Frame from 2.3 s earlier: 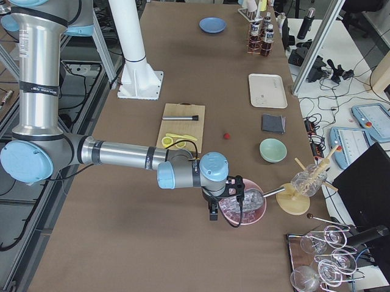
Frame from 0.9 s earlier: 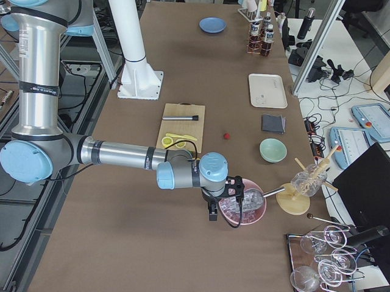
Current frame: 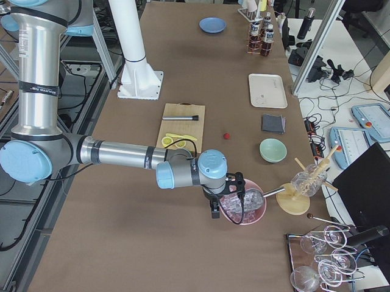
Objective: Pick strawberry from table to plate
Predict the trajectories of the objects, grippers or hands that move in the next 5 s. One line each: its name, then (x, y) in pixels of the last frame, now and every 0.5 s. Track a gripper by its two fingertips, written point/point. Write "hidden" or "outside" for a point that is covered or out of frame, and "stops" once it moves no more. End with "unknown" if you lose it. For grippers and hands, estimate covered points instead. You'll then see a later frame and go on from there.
blue plate: (213, 25) (213, 25) (213, 25) (213, 25) (213, 25) (212, 25) (211, 26) (210, 27) (215, 27) (220, 36) (220, 56)
robot's left gripper: outside outside/(225, 1) (224, 4)/(220, 8) (218, 12)/(215, 15) (215, 16)/(212, 19) (214, 20)/(211, 23) (214, 23)/(212, 25) (214, 25)/(213, 25) (219, 24)/(219, 24) (221, 33)/(221, 33) (218, 59)/(218, 59)
robot's right gripper: (214, 191)/(216, 213) (219, 185)/(221, 206) (220, 177)/(222, 197) stops

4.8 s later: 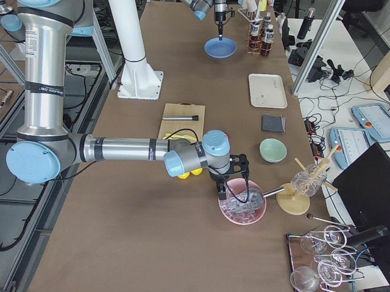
blue plate: (221, 47) (220, 72) (219, 79) (219, 85) stops
robot's left gripper: (219, 50)/(219, 50) (220, 70)/(220, 70) (219, 77)/(219, 77) (218, 74)/(218, 76) (222, 56)/(221, 59) (227, 37)/(225, 40) (227, 23)/(225, 26) stops
robot's right gripper: (221, 177)/(223, 196) (221, 176)/(224, 196) (222, 176)/(224, 195) (226, 169)/(230, 188) (233, 151)/(235, 167) (233, 131)/(235, 145) (228, 126)/(228, 139) (230, 129)/(230, 140) (231, 131)/(231, 142) stops

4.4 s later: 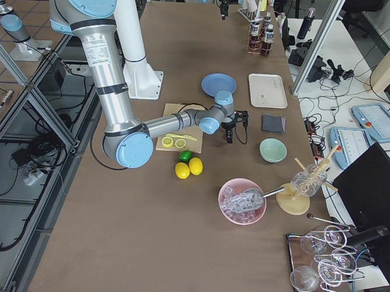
red strawberry: (227, 136) (227, 136) (227, 136) (227, 135) (227, 134) (225, 127) (221, 113) (216, 98) (214, 88) (217, 85) (219, 82)
robot's left gripper: (227, 21)/(224, 24) (227, 21)/(224, 24) (227, 21)/(224, 24) (227, 21)/(224, 24) (226, 21)/(224, 24) (226, 21)/(224, 24) (226, 20)/(223, 23) (228, 8)/(225, 13) (226, 2)/(223, 7) (222, 3)/(220, 7) (221, 3)/(219, 7)
robot's right gripper: (231, 132)/(231, 143) (230, 132)/(230, 142) (226, 133)/(226, 142) (225, 134)/(225, 140) (225, 133)/(225, 139) (227, 129)/(227, 133) (228, 110)/(227, 114) (220, 93)/(219, 97) (211, 86)/(210, 90) (214, 82)/(213, 86) (219, 83)/(218, 86)

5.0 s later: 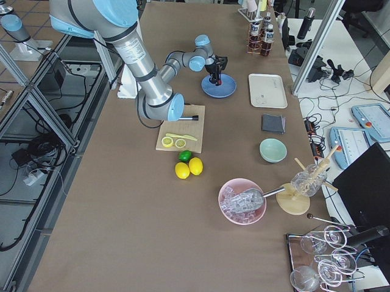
robot's right gripper: (219, 83)/(218, 86) (220, 84)/(218, 88) (221, 82)/(218, 89) (227, 77)/(223, 87) (237, 86)/(235, 97) (239, 116)/(239, 128) (235, 148)/(238, 164) (223, 176)/(227, 195) (219, 184)/(221, 203) stops

